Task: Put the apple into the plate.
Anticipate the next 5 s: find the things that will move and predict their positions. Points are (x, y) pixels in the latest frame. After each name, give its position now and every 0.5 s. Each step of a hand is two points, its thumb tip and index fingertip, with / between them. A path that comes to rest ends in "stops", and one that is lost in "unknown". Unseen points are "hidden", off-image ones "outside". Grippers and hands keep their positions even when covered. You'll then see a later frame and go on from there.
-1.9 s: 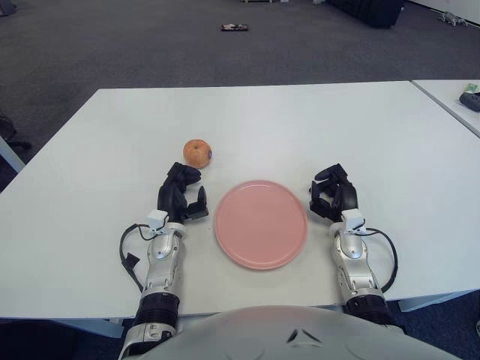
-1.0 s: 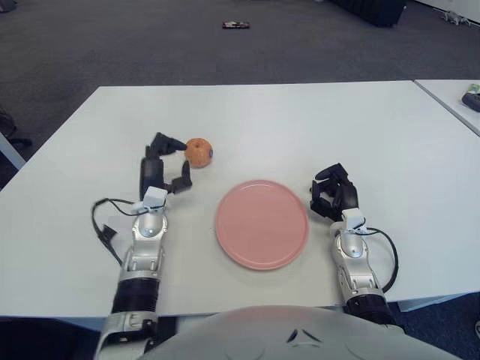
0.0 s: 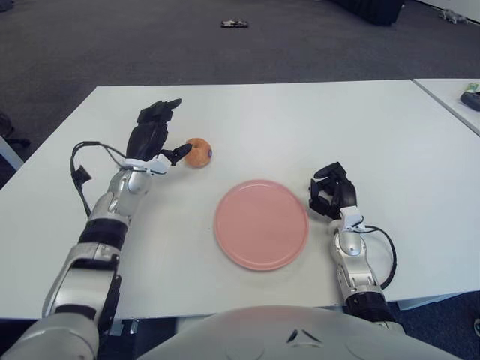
red-orange apple: (197, 153) (197, 153) (197, 153) (199, 152) (203, 151) (207, 150) (209, 149) (209, 149) (207, 150) (205, 150) (203, 151)
left robot hand: (191, 146)/(181, 101) (194, 157)/(191, 108) (198, 165)/(199, 116) (204, 168)/(205, 121) (210, 168)/(213, 123) (216, 169)/(224, 126) (218, 170)/(230, 133) (213, 168)/(227, 140) (209, 166)/(224, 143) (207, 167)/(222, 143) (206, 168)/(219, 141)

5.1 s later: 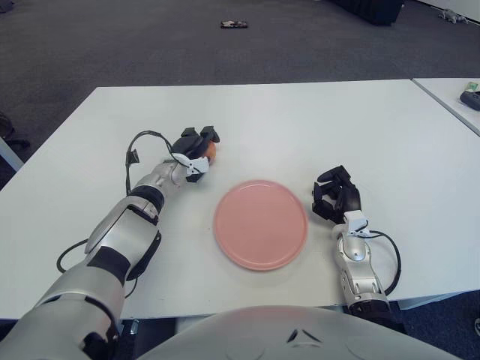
red-orange apple: (203, 151) (200, 153) (201, 155) (203, 156) (211, 153) (223, 150) (235, 164) (248, 194) (254, 213) (257, 216) (262, 215)
left robot hand: (205, 169)/(218, 141) (205, 166)/(215, 141) (206, 168)/(215, 142) (208, 169)/(217, 144) (215, 167)/(226, 140) (224, 167)/(240, 138) (233, 182)/(255, 155) (240, 210)/(271, 193) (243, 226)/(277, 221) (247, 227)/(281, 228) (253, 229)/(286, 225)

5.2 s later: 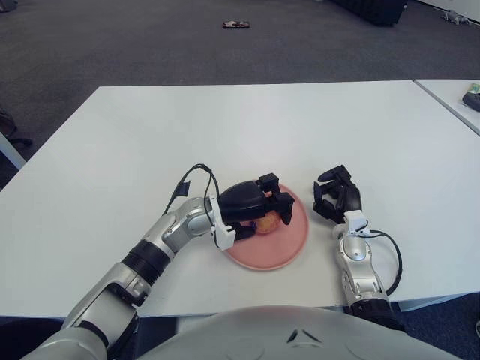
red-orange apple: (264, 215) (272, 220) stops
left robot hand: (254, 230)/(287, 223) (265, 240)/(299, 218) (271, 234)/(303, 194) (264, 212)/(291, 161) (242, 180)/(254, 127) (211, 152)/(211, 113) (191, 148)/(191, 130) (194, 157)/(195, 150) (202, 164)/(202, 157) (207, 173)/(207, 166) (208, 175)/(209, 169)

